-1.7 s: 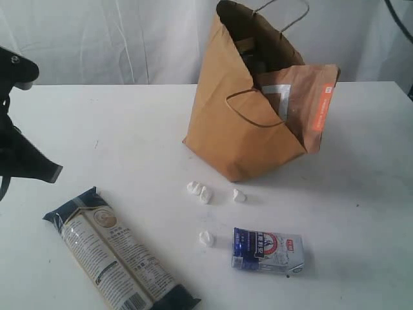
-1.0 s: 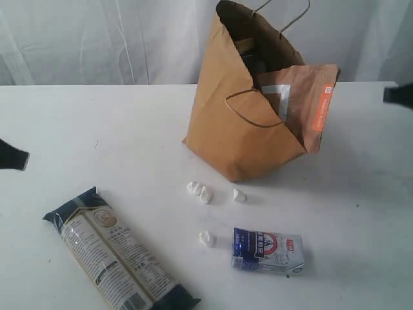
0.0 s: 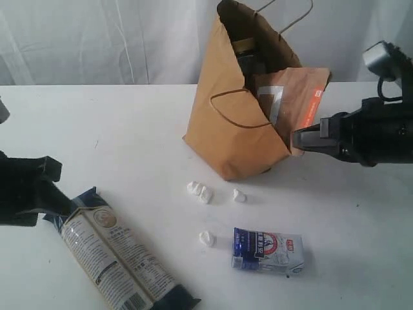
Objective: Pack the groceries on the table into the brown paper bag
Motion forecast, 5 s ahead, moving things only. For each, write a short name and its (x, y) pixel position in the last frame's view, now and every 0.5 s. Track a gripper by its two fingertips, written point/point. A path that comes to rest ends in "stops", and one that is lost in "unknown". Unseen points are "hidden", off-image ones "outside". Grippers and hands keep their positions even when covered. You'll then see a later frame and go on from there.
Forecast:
long spaghetti packet: (118, 256) (118, 256) (118, 256) (118, 256) (118, 256) (118, 256) (118, 256) (128, 260) (125, 201) (128, 135) (172, 55)
brown pouch with orange label: (287, 108) (291, 108) (295, 107) (299, 107) stops
robot's left gripper: (33, 219)/(72, 202) (60, 267)/(114, 217) (80, 212)/(124, 165) (45, 199)/(104, 182) (85, 220)/(145, 201) (68, 260)/(135, 222) (73, 261)/(127, 219) (95, 247)/(136, 216) (106, 197)/(128, 179) (91, 104)/(114, 87) (126, 7)/outside
robot's right gripper: (293, 137)/(293, 137) (318, 118)/(318, 118) (340, 90)/(340, 90) (355, 64)/(355, 64) (343, 69)/(343, 69) (334, 74)/(334, 74) (297, 100)/(297, 100) (295, 102)/(295, 102) (296, 102)/(296, 102) (308, 90)/(308, 90) (350, 66)/(351, 66)

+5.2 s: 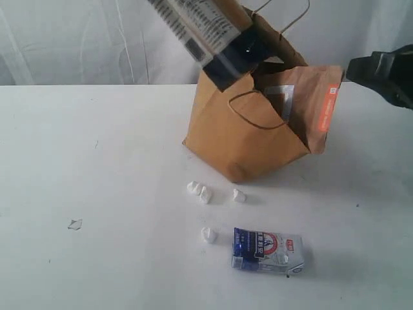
brown paper bag: (246, 97) (246, 97) (246, 97) (246, 97) (244, 99) (239, 100) (236, 99) stops
long spaghetti packet: (197, 13) (240, 15) (283, 16) (287, 28) (267, 48) (261, 62) (255, 62) (256, 64) (253, 84) (245, 117) (240, 127)
brown pouch with orange label: (299, 107) (299, 107) (299, 107) (301, 108) (298, 108) (285, 107) (275, 107) (275, 108) (276, 114) (278, 121) (276, 123)
dark jar with yellow lid: hidden hidden (244, 70) (244, 70) hidden hidden hidden hidden hidden (235, 73) (234, 73)
robot's left gripper: outside outside outside outside outside (267, 19)/(287, 37) (243, 27)/(264, 41) (233, 21)/(277, 51) outside/(288, 16) outside outside
robot's right gripper: (353, 65)/(353, 65) (355, 78)/(356, 78) (345, 104)/(345, 104) (338, 109)/(338, 109) stops

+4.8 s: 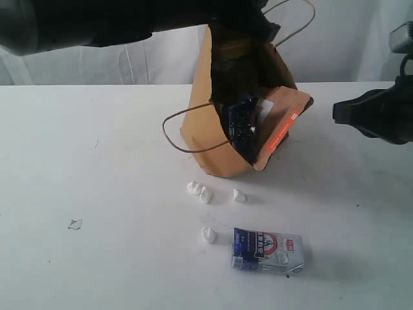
robot's left gripper: outside (236, 3)/(239, 4) (56, 71)/(59, 73) outside outside outside outside outside stops
robot's right gripper: (335, 110)/(335, 110) (335, 110)/(335, 110) (285, 126)/(285, 126) outside outside outside outside (362, 247)/(362, 247) (285, 262)/(286, 205) (242, 262)/(257, 206) (249, 268)/(256, 229)

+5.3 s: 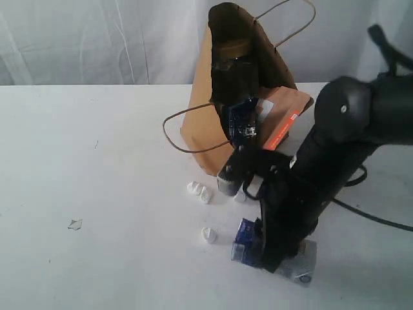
blue and white milk carton: (274, 252) (246, 98) (249, 37) (240, 67) (234, 91) stops
robot's left gripper: outside outside outside outside outside outside outside (6, 247)/(8, 250) outside outside outside
robot's right gripper: (252, 267)/(263, 242) (207, 69)/(232, 73) (233, 27)/(257, 29) (222, 30)/(256, 28) (223, 22)/(258, 20) outside outside outside (396, 188)/(396, 188) (294, 200)/(294, 200) (238, 234)/(259, 209)

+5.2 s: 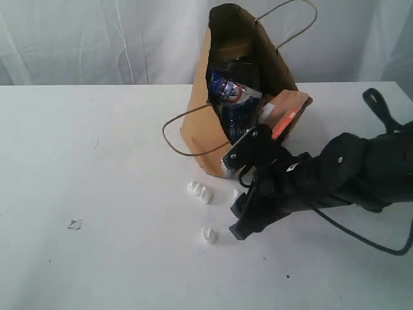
brown paper bag: (237, 97) (237, 91) (237, 91) (237, 91) (237, 91) (237, 91) (237, 91) (237, 90) stops
long spaghetti packet: (240, 128) (235, 120) (235, 120) (235, 120) (235, 120) (235, 120) (235, 120) (234, 119) (224, 117) (217, 116) (217, 116)
blue and white milk carton: (234, 91) (231, 88) (231, 88) (231, 88) (231, 88) (231, 88) (231, 88) (230, 87) (226, 85) (222, 84) (222, 84)
brown pouch with orange label: (276, 125) (271, 118) (271, 118) (271, 118) (270, 119) (270, 119) (270, 119) (268, 117) (257, 116) (248, 115) (247, 116)
robot's right gripper: (233, 214)/(257, 189) (231, 196)/(240, 190) (226, 199)/(226, 199) (219, 181)/(219, 181) (289, 184)/(290, 184) (242, 230)/(262, 211) (226, 181)/(260, 165) (221, 184)/(250, 173) (218, 195)/(242, 185) (231, 189)/(232, 189) (262, 198)/(263, 197)

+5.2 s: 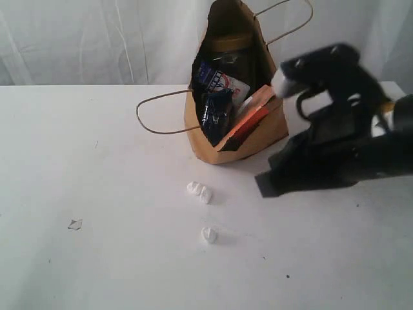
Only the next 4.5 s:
robot's right gripper: (274, 160)/(275, 160) outside (247, 8)/(253, 4) (236, 22)/(259, 6) outside (398, 107)/(398, 107) (332, 219)/(332, 219) (236, 226)/(237, 225) (278, 177)/(283, 174) (399, 72)/(399, 72)

